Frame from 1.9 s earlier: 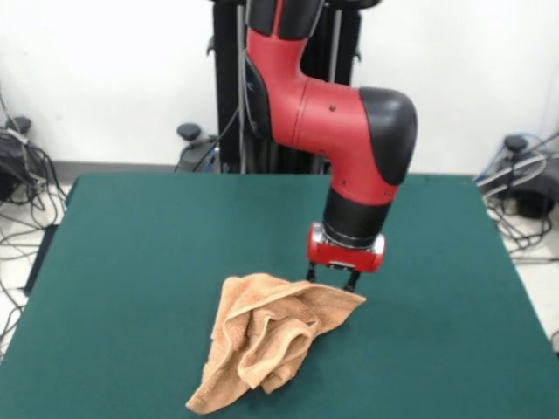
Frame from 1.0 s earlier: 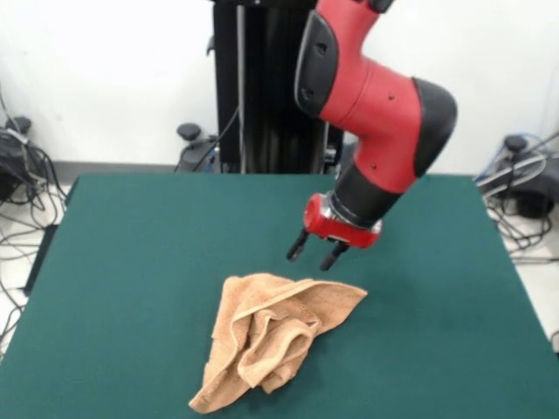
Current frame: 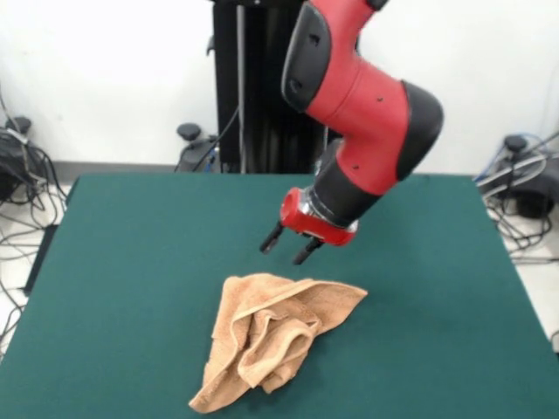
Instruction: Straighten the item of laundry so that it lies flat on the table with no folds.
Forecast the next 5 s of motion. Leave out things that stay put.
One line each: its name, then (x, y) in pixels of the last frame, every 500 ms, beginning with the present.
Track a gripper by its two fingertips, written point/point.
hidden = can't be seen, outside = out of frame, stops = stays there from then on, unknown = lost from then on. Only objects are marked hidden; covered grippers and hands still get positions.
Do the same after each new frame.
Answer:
orange towel: (266, 332) (263, 333) (247, 342) (259, 343) (271, 340) stops
gripper: (293, 260)/(270, 252) (302, 267)/(276, 258) (220, 321)/(194, 307) (229, 327)/(210, 305) (255, 332)/(238, 308) (285, 326)/(266, 300) (315, 324)/(293, 297) (308, 347)/(287, 324) (310, 359)/(289, 337) (313, 354)/(292, 332) (331, 328)/(310, 305)

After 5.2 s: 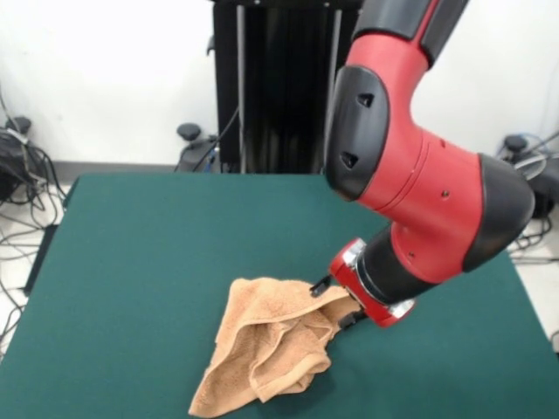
orange towel: (270, 338) (270, 337) (271, 333) (273, 330) (274, 330) (277, 329) (277, 326) (279, 326) stops
gripper: (335, 324)/(314, 301) (329, 320)/(308, 298) (325, 318)/(306, 298) (323, 319)/(304, 299) (330, 311)/(311, 292) (325, 277)/(305, 256) (313, 268)/(294, 248) (314, 282)/(295, 263) (314, 282)/(295, 264) (312, 276)/(306, 270) (311, 272)/(311, 272)

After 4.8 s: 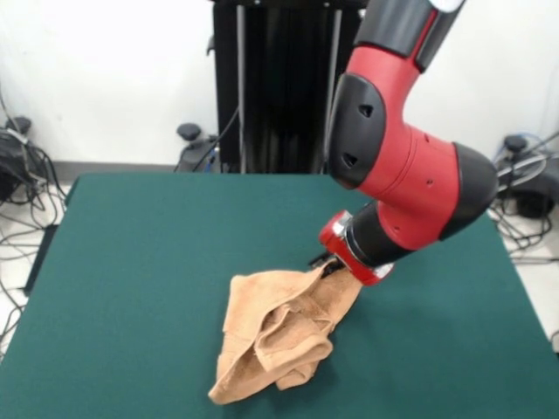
orange towel: (279, 325) (284, 321) (327, 297) (395, 279) (406, 270) (347, 226) (223, 188) (200, 183) (286, 245) (315, 280) (317, 292)
gripper: (311, 273)/(311, 273) (311, 271)/(311, 271) (339, 252)/(339, 252) (391, 207)/(391, 207) (409, 194)/(409, 194) (346, 154)/(346, 154) (221, 89)/(221, 89) (183, 67)/(183, 67) (302, 127)/(302, 127) (366, 181)/(366, 181) (366, 190)/(366, 190)

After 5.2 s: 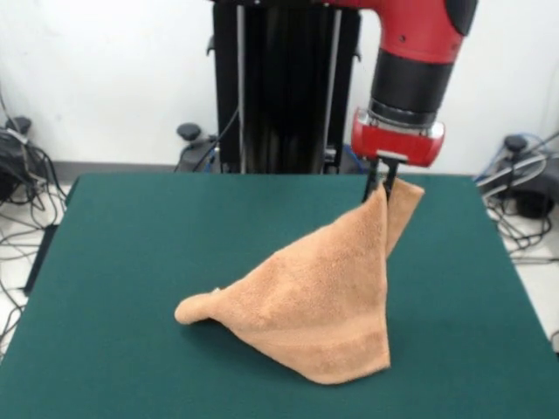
orange towel: (317, 296) (337, 301) (358, 312) (380, 321) (377, 328) (360, 315) (344, 307) (339, 310) (343, 317) (350, 320) (354, 323)
gripper: (378, 209)/(378, 209) (419, 235)/(419, 235) (474, 266)/(474, 266) (500, 272)/(500, 272) (459, 271)/(459, 271) (387, 242)/(387, 242) (325, 236)/(311, 228) (318, 239)/(296, 225) (359, 255)/(334, 242) (440, 252)/(409, 245) (482, 256)/(449, 253)

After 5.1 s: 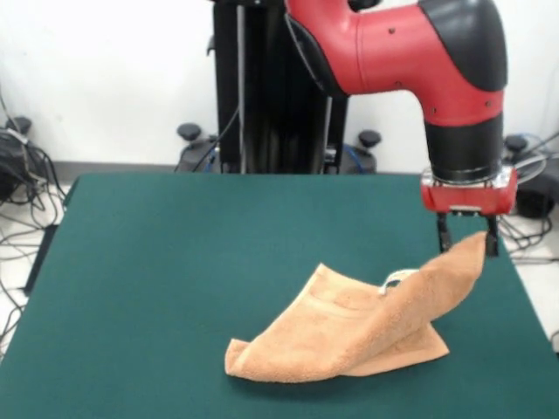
orange towel: (355, 324) (366, 340) (366, 340) (366, 340) (366, 340) (366, 340) (366, 340) (366, 340) (370, 340) (391, 340) (410, 340)
gripper: (489, 255)/(455, 253) (490, 190)/(455, 192) (416, 123)/(384, 124) (355, 187)/(329, 186) (311, 226)/(287, 223) (281, 245)/(257, 241) (276, 265)/(250, 260) (282, 290)/(260, 287) (290, 293)/(273, 292) (399, 293)/(376, 297) (445, 288)/(421, 294)

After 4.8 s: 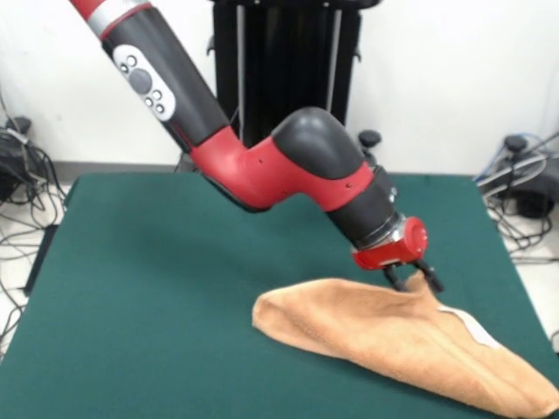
orange towel: (408, 340) (412, 340) (412, 340) (412, 340) (412, 340) (411, 340) (410, 340) (410, 340) (387, 317) (371, 299) (369, 298)
gripper: (440, 290)/(416, 296) (443, 287)/(419, 293) (433, 287)/(407, 292) (432, 290)/(405, 293) (429, 290)/(402, 294) (424, 291)/(397, 293) (394, 292)/(394, 292) (392, 291)/(392, 291) (347, 266)/(347, 266) (306, 246)/(306, 246) (305, 243)/(305, 243)

